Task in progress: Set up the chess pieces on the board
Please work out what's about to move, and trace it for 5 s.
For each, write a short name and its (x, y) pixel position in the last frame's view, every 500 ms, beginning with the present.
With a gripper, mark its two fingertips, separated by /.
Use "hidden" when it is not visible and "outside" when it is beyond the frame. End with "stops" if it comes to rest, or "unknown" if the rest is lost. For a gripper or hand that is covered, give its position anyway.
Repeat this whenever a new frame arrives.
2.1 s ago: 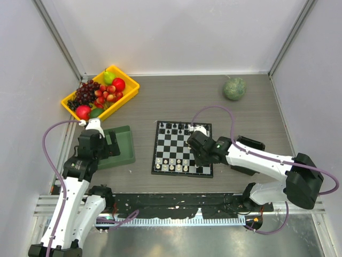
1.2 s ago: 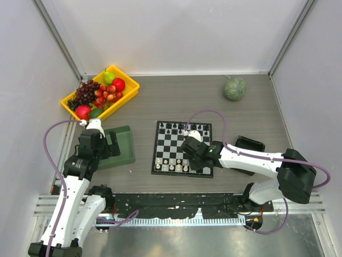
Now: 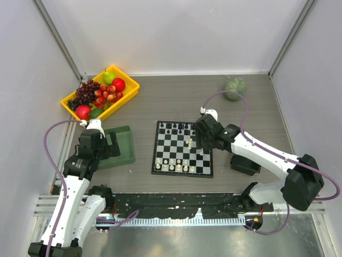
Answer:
white pawn: (190, 147) (190, 147) (190, 147) hidden hidden hidden hidden hidden (192, 163) stops
robot's right gripper: (198, 145)/(209, 144) (190, 146)/(197, 145) (188, 146)/(193, 145) (188, 146)/(191, 146) (189, 149)/(190, 149) (192, 159)/(194, 159) (193, 160)/(194, 160) (192, 161)/(194, 161) (190, 158)/(197, 156) (196, 146)/(205, 146) (198, 152)/(204, 152)

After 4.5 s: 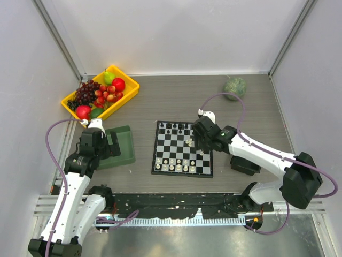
white knight: (201, 153) hidden hidden hidden hidden hidden hidden hidden (199, 169) stops
robot's right gripper: (196, 147)/(205, 146) (198, 152)/(204, 152) (200, 153)/(202, 152) (201, 155)/(203, 155) (201, 171)/(202, 170) (200, 171)/(201, 170) (200, 169)/(201, 169) (197, 169)/(202, 168) (194, 155)/(200, 154) (189, 145)/(194, 144) (189, 143)/(192, 143)

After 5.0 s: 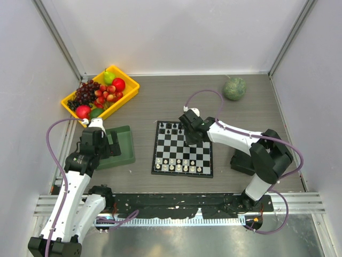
white pawn: (190, 145) (190, 145) (190, 145) (190, 145) (190, 145) hidden hidden hidden hidden hidden (199, 163)
robot's right gripper: (189, 143)/(192, 142) (188, 142)/(191, 142) (188, 142)/(191, 141) (189, 142)/(191, 142) (188, 142)/(191, 142) (189, 143)/(191, 143) (196, 146)/(197, 146) (199, 157)/(200, 157) (199, 160)/(200, 159) (199, 162)/(200, 162) (197, 160)/(202, 158)

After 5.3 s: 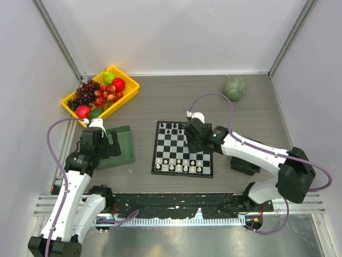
white rook: hidden hidden hidden (191, 141) hidden hidden hidden hidden hidden hidden (206, 170)
robot's right gripper: (190, 148)/(196, 147) (188, 142)/(194, 141) (188, 140)/(192, 140) (190, 139)/(193, 138) (189, 139)/(192, 139) (194, 141)/(196, 140) (210, 156)/(212, 156) (208, 167)/(210, 166) (207, 168)/(209, 167) (205, 169)/(208, 168) (201, 159)/(208, 157)

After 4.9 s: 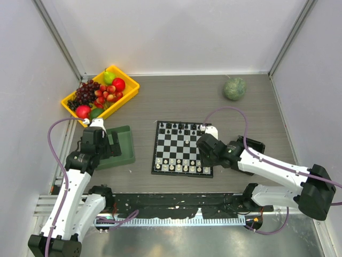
white pawn: (187, 142) (187, 142) (187, 142) (187, 142) (187, 142) hidden hidden hidden (206, 161) (206, 163) hidden
robot's right gripper: (202, 162)/(208, 161) (191, 142)/(199, 141) (184, 140)/(190, 139) (186, 140)/(189, 139) (186, 140)/(188, 139) (186, 139)/(188, 139) (194, 141)/(195, 140) (206, 155)/(207, 154) (207, 158)/(208, 158) (206, 160)/(207, 160) (205, 162)/(209, 161)

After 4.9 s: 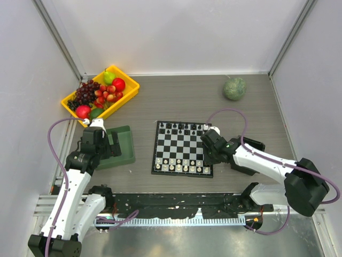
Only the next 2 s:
robot's left gripper: (98, 152)/(118, 148) (98, 152)/(118, 148) (98, 152)/(118, 149) (92, 151)/(112, 144) (97, 139)/(115, 130)
robot's right gripper: (205, 162)/(209, 161) (203, 152)/(212, 151) (207, 142)/(227, 143) (222, 129)/(241, 134) (226, 122)/(245, 127)

